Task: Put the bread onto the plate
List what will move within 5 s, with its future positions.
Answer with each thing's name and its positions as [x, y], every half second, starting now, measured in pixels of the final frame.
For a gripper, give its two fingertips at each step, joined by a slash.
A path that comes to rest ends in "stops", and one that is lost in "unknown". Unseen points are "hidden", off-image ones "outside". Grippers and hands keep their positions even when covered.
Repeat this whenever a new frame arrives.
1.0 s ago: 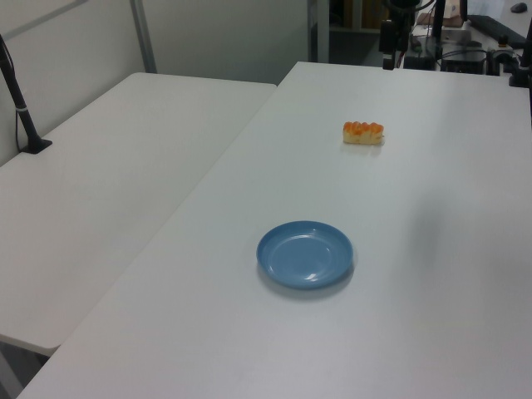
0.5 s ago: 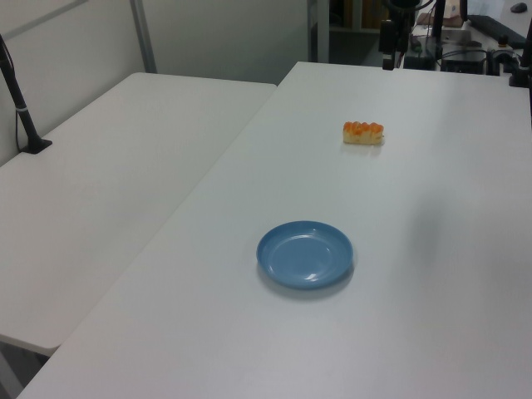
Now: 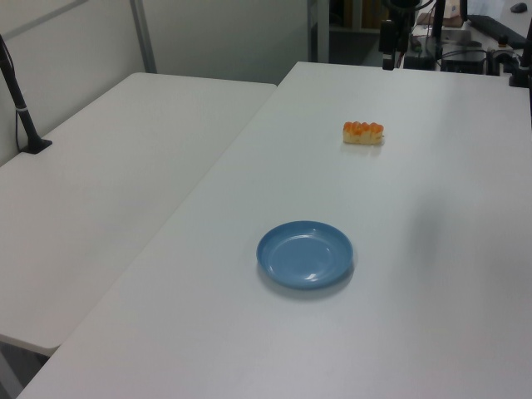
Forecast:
orange-topped bread: [363, 133] [363, 133] [363, 133] [363, 133] [363, 133] [361, 132] [332, 136] [309, 181] [310, 229] [303, 246] [302, 251]
gripper: [401, 52]/[388, 69] [401, 52]/[390, 67] [396, 59]/[387, 73] [377, 91]/[370, 106] [370, 118]/[364, 135] [367, 134]/[362, 145] [336, 141]/[332, 148] [312, 189]/[308, 198] [314, 233]/[310, 244] [307, 248]/[301, 264] [302, 224]/[290, 251]

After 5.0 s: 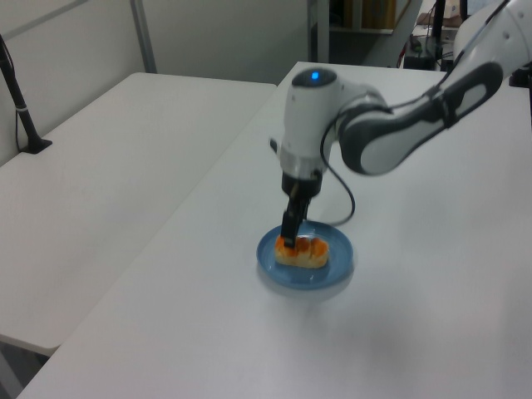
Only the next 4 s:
gripper: [301, 222]/[290, 249] [343, 115]/[332, 137] [397, 47]/[389, 64] [403, 44]/[394, 60] stops

